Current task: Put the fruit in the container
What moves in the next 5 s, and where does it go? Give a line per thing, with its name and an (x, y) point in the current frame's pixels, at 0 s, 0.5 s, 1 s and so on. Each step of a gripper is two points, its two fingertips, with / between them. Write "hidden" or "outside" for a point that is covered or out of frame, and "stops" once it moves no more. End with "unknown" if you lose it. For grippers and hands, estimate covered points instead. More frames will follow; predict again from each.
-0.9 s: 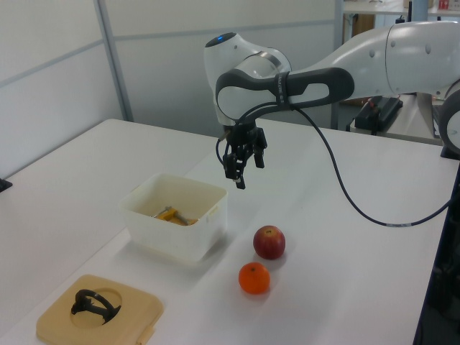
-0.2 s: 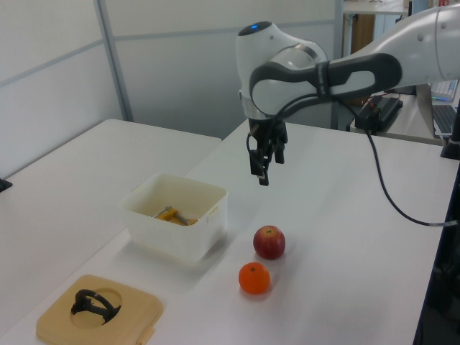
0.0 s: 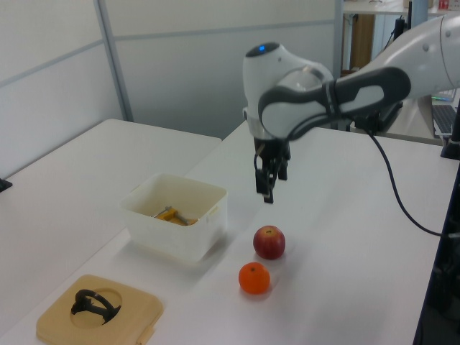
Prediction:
red apple: (270, 242) (270, 242) (270, 242) (255, 222) (224, 186) (202, 190) (203, 213) stops
gripper: (283, 179)/(270, 200) (276, 212)/(266, 235) (278, 231)/(272, 256) (267, 215)/(259, 236) (234, 176)/(220, 192) (216, 184)/(197, 200) (241, 185)/(223, 204) (260, 223)/(250, 248) (266, 248)/(261, 275) (264, 260)/(260, 289) (262, 266)/(261, 289)

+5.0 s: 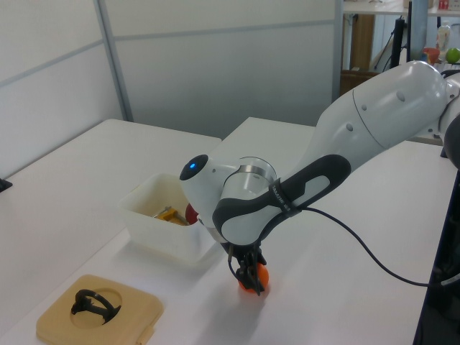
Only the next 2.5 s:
orange: (253, 277) (231, 246) (210, 198) (199, 193) hidden hidden
gripper: (262, 266)/(261, 289) (242, 240)/(236, 262) (223, 191)/(209, 205) (215, 190)/(197, 205) (229, 182)/(209, 198) (257, 164)/(242, 182)

